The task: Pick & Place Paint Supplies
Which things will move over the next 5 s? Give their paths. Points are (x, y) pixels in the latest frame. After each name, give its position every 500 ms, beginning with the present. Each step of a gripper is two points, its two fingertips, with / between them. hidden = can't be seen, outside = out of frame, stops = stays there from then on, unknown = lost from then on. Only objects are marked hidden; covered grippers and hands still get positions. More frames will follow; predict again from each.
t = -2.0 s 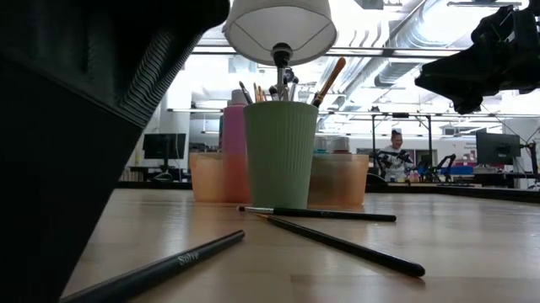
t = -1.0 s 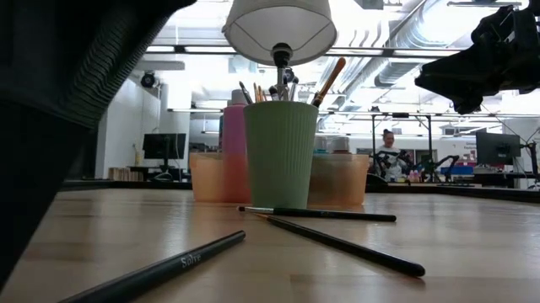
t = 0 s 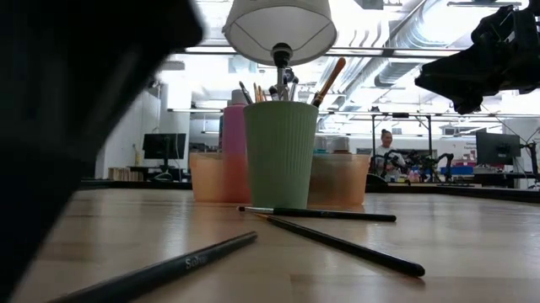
black makeup brush: (143, 279) (88, 267) (83, 211) (152, 88) (206, 24) hidden (326, 7) (296, 29) (282, 65) (282, 104) (282, 139)
robot's left gripper: outside outside outside (151, 10)/(150, 10) outside outside outside outside outside (290, 1)/outside outside

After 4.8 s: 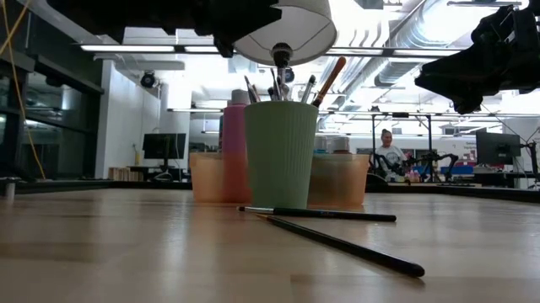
black paintbrush with gold ferrule: (337, 243) (337, 243) (337, 243) (337, 243) (337, 243) (337, 243) (337, 243) (337, 243) (359, 236) (383, 222) (372, 218)
robot's left gripper: outside outside outside outside outside (292, 41)/(247, 35) (303, 163)/(262, 173) (316, 164)/(278, 173) (335, 183)/(309, 191) (317, 198)/(292, 205) (345, 123)/(334, 123)

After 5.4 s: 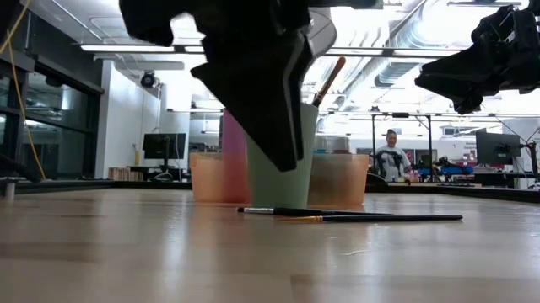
green ribbed cup: (280, 155) (283, 155) (300, 153) (313, 156) (317, 157) stops
robot's left gripper: (303, 130)/(298, 134) (289, 157)/(292, 165) (301, 159)/(306, 166) (289, 155)/(291, 163) (292, 139)/(293, 146) (281, 122)/(284, 127) (254, 133)/(257, 134) (227, 147)/(223, 146) (250, 146)/(245, 147) (249, 157)/(242, 159) (256, 170)/(249, 173)

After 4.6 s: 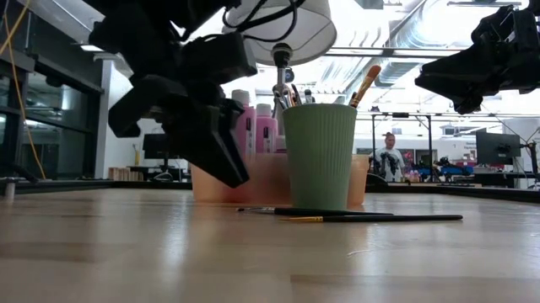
black brush with silver ferrule: (316, 213) (316, 213) (316, 213) (316, 213) (316, 213) (316, 214) (311, 214) (272, 197) (245, 151) (236, 81) (255, 18)
black paintbrush with gold ferrule: (372, 218) (372, 218) (372, 218) (372, 218) (372, 218) (372, 218) (375, 219) (391, 224) stops
robot's left gripper: (251, 157)/(245, 160) (256, 171)/(250, 174) (252, 179)/(245, 183) (250, 192)/(244, 196) (238, 202)/(231, 205) (226, 209)/(225, 209) (221, 203)/(221, 203) (203, 166)/(203, 166) (182, 127)/(181, 127) (164, 62)/(163, 62) outside

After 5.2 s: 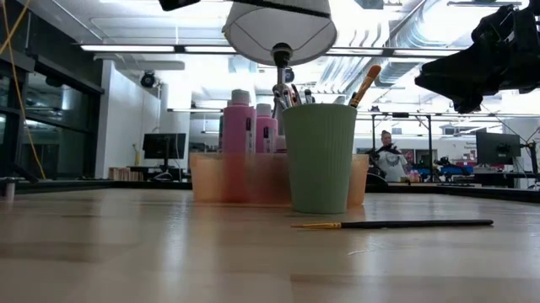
black brush with silver ferrule: (263, 4) (280, 11) (278, 19) (275, 27) (273, 29) (271, 30) (272, 28) (281, 18) (289, 9) (299, 12) (309, 19)
robot's right gripper: (423, 70)/(417, 81) (431, 45)/(422, 68) outside outside outside/(285, 10) (267, 29)/(265, 29) (261, 33)/(260, 33) (257, 23)/(257, 24) (269, 11)/(270, 11) outside (300, 5)/(301, 6)

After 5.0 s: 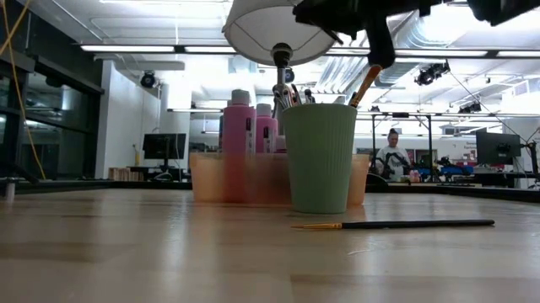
black brush with silver ferrule: (309, 19) (313, 54) (317, 90) (319, 126) (316, 142) stops
robot's right gripper: (300, 5)/(301, 6) (297, 48)/(298, 49) (294, 62)/(296, 65) (292, 67)/(296, 72) (292, 19)/(300, 32) outside (512, 95)/(488, 107) (531, 203)/(499, 202) (491, 205)/(466, 203) (492, 216)/(465, 213) (487, 228)/(471, 226)

